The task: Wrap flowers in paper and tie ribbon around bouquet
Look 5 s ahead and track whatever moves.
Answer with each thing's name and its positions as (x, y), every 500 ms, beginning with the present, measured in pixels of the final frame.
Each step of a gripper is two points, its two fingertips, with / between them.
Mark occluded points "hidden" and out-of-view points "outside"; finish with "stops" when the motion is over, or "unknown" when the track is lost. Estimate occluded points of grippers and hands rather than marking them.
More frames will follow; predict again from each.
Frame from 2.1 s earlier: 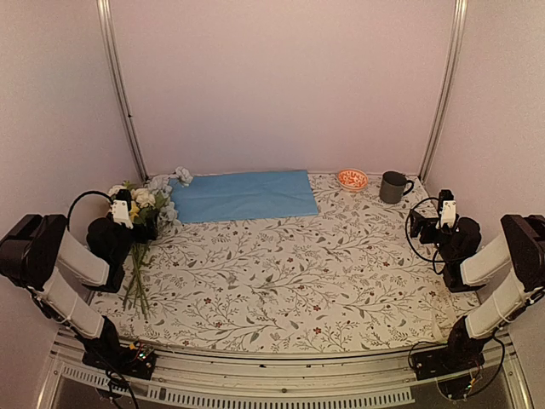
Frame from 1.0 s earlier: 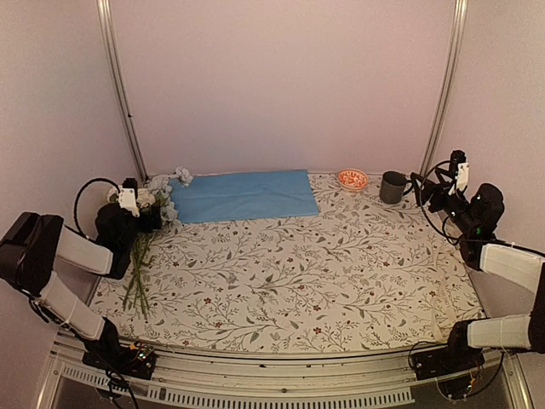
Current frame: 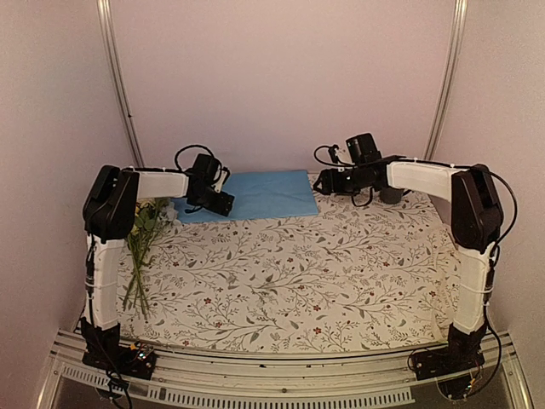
blue wrapping paper: (244, 196) (244, 196) (247, 197) (251, 197) (261, 196) (291, 213) (294, 263) (288, 280) (288, 280) (292, 279) (305, 275)
robot's left gripper: (208, 201)/(229, 208) (208, 209)/(228, 215) (208, 210)/(228, 215) (208, 210)/(228, 215) (213, 188)/(235, 197) (209, 193)/(234, 206) (205, 187)/(230, 200) (212, 197)/(235, 211) (206, 291)/(223, 302) (210, 294)/(227, 299) (207, 250)/(225, 253)
robot's right gripper: (315, 187)/(332, 189) (304, 208)/(321, 208) (296, 206)/(311, 211) (300, 205)/(300, 205) (314, 200)/(314, 200) (350, 196)/(351, 196) (375, 296)/(379, 297) (361, 261)/(394, 265) (308, 247)/(333, 240) (303, 262)/(313, 259) (319, 256)/(332, 257)

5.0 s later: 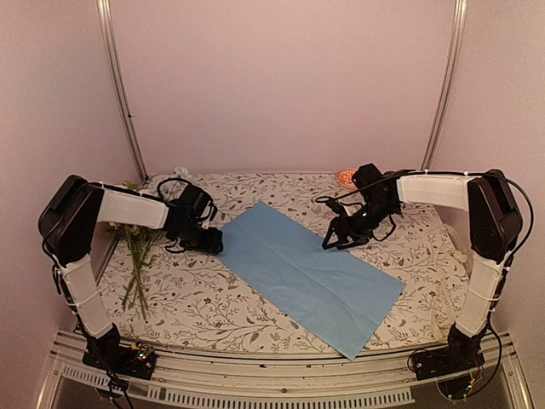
blue wrapping paper: (306, 275) (303, 277) (302, 278) (302, 278) (302, 278) (289, 285) (276, 293) (281, 297) (283, 270) (286, 260) (286, 260)
robot's left gripper: (205, 247)/(223, 249) (204, 257)/(222, 259) (214, 252)/(231, 254) (208, 259)/(226, 263) (214, 266)/(232, 271) (226, 249)/(244, 255) (229, 246)/(246, 252) (231, 246)/(248, 251) (237, 203)/(257, 236) (239, 257)/(247, 305) (243, 253)/(250, 270)
robot's right gripper: (325, 246)/(339, 247) (334, 252)/(347, 254) (317, 255)/(326, 259) (329, 236)/(344, 236) (322, 250)/(334, 250) (305, 267)/(312, 271) (296, 261)/(302, 267) (291, 265)/(291, 265) (293, 189)/(293, 189) (298, 180)/(298, 180) (299, 179)/(299, 179)

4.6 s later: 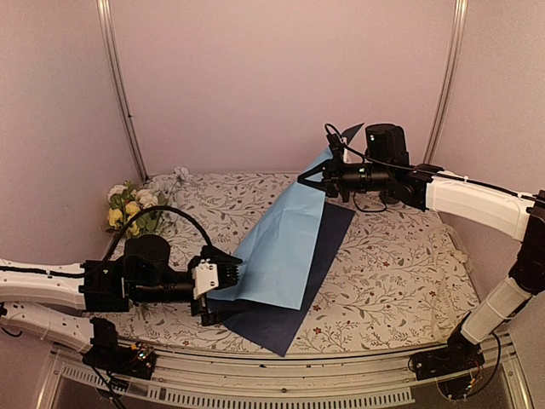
blue wrapping paper: (287, 260) (286, 260) (264, 242) (269, 253) (290, 267) (296, 270) stops
cream rose stem: (126, 222) (126, 222) (126, 222) (126, 222) (126, 222) (126, 222) (126, 222) (126, 222) (126, 222) (126, 221) (121, 205)
robot's left gripper: (241, 263)/(248, 310) (247, 258)/(247, 259) (193, 223)/(193, 223) (188, 257)/(188, 257) (198, 269)/(205, 265) (175, 235)/(205, 228) (135, 220)/(163, 211) (130, 230)/(144, 224) (124, 249)/(137, 242) (129, 248)/(133, 246) (121, 232)/(122, 232)
robot's right gripper: (299, 180)/(299, 180) (298, 177)/(301, 180) (314, 166)/(328, 176) (313, 222)/(328, 225) (349, 256)/(366, 254) (365, 263)/(382, 261) (355, 219)/(373, 219) (356, 221)/(374, 219) (361, 228)/(378, 224) stops

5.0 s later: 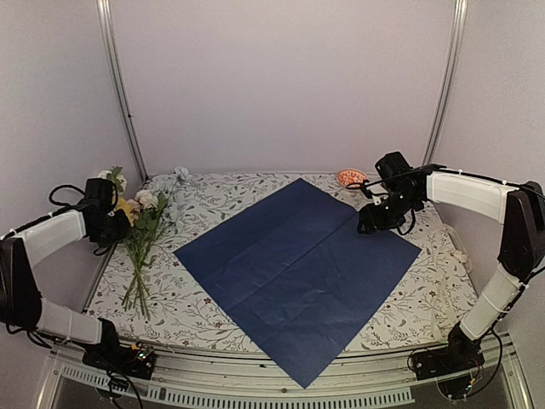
cream rose stem: (119, 210) (157, 133) (192, 70) (219, 74) (230, 83) (239, 90) (278, 142) (306, 191) (314, 213) stops
robot's left gripper: (121, 232)/(122, 232) (140, 164)/(141, 163) (200, 145)/(201, 145) (224, 151)/(224, 151) (231, 158)/(231, 158) (239, 167)/(240, 167) (217, 170)/(243, 166) (187, 206)/(219, 205) (168, 212)/(199, 206) (123, 236)/(141, 222) (119, 255)/(134, 242)
robot's right gripper: (359, 231)/(376, 227) (336, 196)/(349, 196) (251, 165)/(255, 164) (218, 187)/(220, 186) (221, 192)/(221, 192) (230, 199)/(230, 199) (256, 199)/(256, 199) (303, 254)/(303, 254) (303, 251)/(315, 254) (311, 238)/(324, 238) (317, 240)/(329, 238)

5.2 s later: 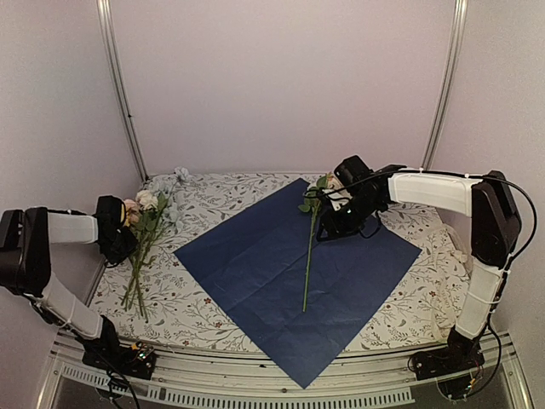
yellow flower stem: (125, 235) (106, 198) (174, 87) (235, 73) (268, 143) (292, 207) (289, 213) stops
pink flower stem: (135, 232) (135, 232) (135, 232) (135, 232) (135, 232) (135, 232) (135, 232) (135, 232) (131, 236) (123, 189) (182, 129)
robot's left gripper: (126, 253)/(129, 250) (116, 219)/(116, 219) (184, 137)/(184, 137) (240, 135)/(241, 135) (199, 164)/(229, 158) (175, 206)/(205, 200) (121, 232)/(137, 220) (124, 253)/(133, 246) (133, 248)/(133, 248) (112, 209)/(113, 209) (179, 156)/(179, 156)
robot's right gripper: (318, 239)/(330, 237) (318, 233)/(331, 232) (239, 176)/(247, 169) (223, 172)/(224, 170) (281, 200)/(282, 200) (291, 241)/(298, 244) (300, 219)/(310, 221) (305, 225)/(315, 224) (307, 226)/(317, 226) (308, 225)/(318, 224) (243, 193)/(248, 190)

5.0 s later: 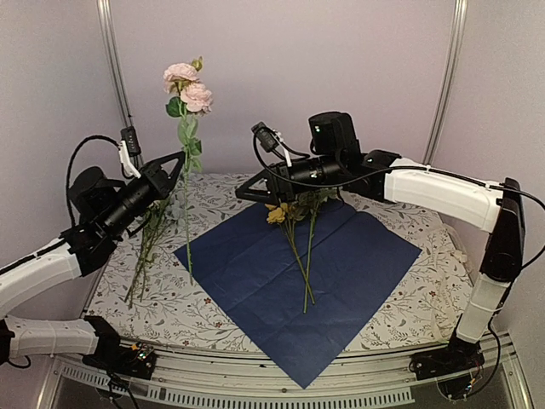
pink flower stem: (188, 124) (240, 114) (295, 154) (303, 206) (305, 218) stops
white flower stem: (147, 221) (147, 221) (147, 221) (147, 221) (147, 221) (142, 201) (136, 175) (184, 121) (234, 81) (274, 113) (307, 175)
robot's left gripper: (185, 155)/(185, 155) (240, 154)/(240, 154) (197, 174)/(224, 166) (148, 225)/(170, 216) (138, 248)/(147, 243) (144, 244)/(149, 241) (141, 228)/(142, 227) (188, 145)/(189, 145) (247, 142)/(248, 143) (230, 146)/(251, 146) (169, 201)/(199, 192)
robot's right gripper: (239, 193)/(244, 189) (229, 186)/(230, 185) (284, 200)/(284, 201) (302, 237)/(312, 240) (308, 222)/(319, 224) (310, 231)/(321, 232) (310, 231)/(321, 232) (270, 198)/(275, 196) (238, 176)/(237, 172) (263, 174)/(263, 174) (309, 234)/(310, 235)

